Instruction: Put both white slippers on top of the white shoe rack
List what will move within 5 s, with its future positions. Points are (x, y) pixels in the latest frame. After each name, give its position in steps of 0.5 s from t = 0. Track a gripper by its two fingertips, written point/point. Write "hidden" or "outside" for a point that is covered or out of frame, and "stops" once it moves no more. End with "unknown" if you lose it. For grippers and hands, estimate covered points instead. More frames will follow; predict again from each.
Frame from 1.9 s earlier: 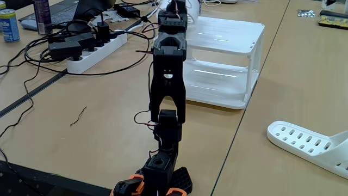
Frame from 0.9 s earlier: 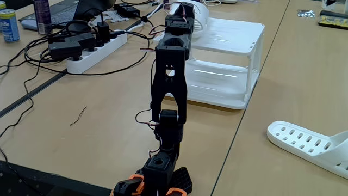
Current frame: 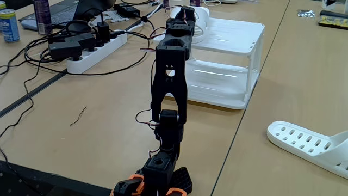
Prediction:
gripper: (190, 14)/(189, 20) (187, 17)/(185, 23) (192, 15)/(190, 22) (213, 18)/(213, 18) (212, 28)/(212, 29) (204, 31)/(204, 32) (198, 31)/(198, 32) (280, 33)/(280, 34) outside (347, 106)/(337, 116) outside/(347, 142)

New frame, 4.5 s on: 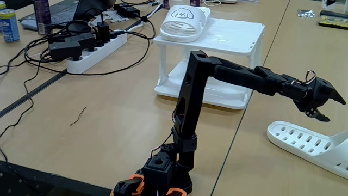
white slipper: (322, 150) (326, 153) (331, 156) (334, 158) (334, 159) (334, 159) (334, 159) (334, 159) (334, 159) (335, 154) (337, 147)
gripper: (347, 106)/(337, 116) outside/(347, 142) outside outside outside outside outside outside outside outside outside

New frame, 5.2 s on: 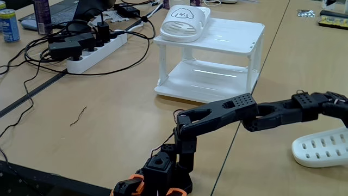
white slipper: (337, 145) (336, 118) (332, 89) (311, 54) (266, 31) (204, 28) (149, 41) (122, 69) (136, 101) (135, 102) (133, 104)
gripper: outside outside outside outside outside outside outside (122, 39)/(122, 40) (150, 68)/(150, 69) (144, 74)/(144, 75) (126, 62)/(126, 63)

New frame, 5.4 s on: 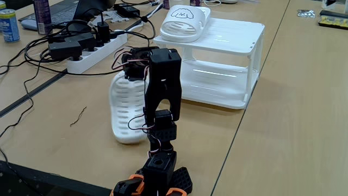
white slipper: (131, 105) (131, 105) (131, 106) (131, 106) (134, 106) (144, 102) (145, 100) (146, 99) stops
gripper: (132, 70)/(132, 73) (132, 65)/(131, 75) (106, 82)/(106, 83) (110, 101)/(110, 102) (109, 116)/(109, 116) (130, 112)/(130, 113) (146, 111)/(146, 111) (179, 106)/(179, 107) (241, 97)/(240, 98) (192, 92)/(188, 100) (159, 70)/(158, 75)

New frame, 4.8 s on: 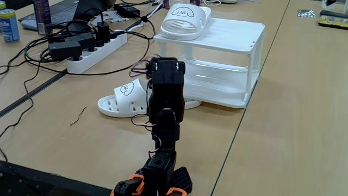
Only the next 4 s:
white slipper: (148, 100) (148, 100) (148, 100) (139, 101) (118, 105) (99, 109) stops
black twist tie: (79, 117) (79, 117) (79, 117) (79, 117) (64, 120) (34, 126) stops
gripper: (164, 78)/(162, 87) (157, 79)/(157, 80) (152, 84)/(152, 85) (129, 85)/(129, 86) (107, 89)/(107, 89) (104, 89)/(104, 90) (115, 60)/(115, 61) (88, 72)/(88, 72) (76, 65)/(77, 66)

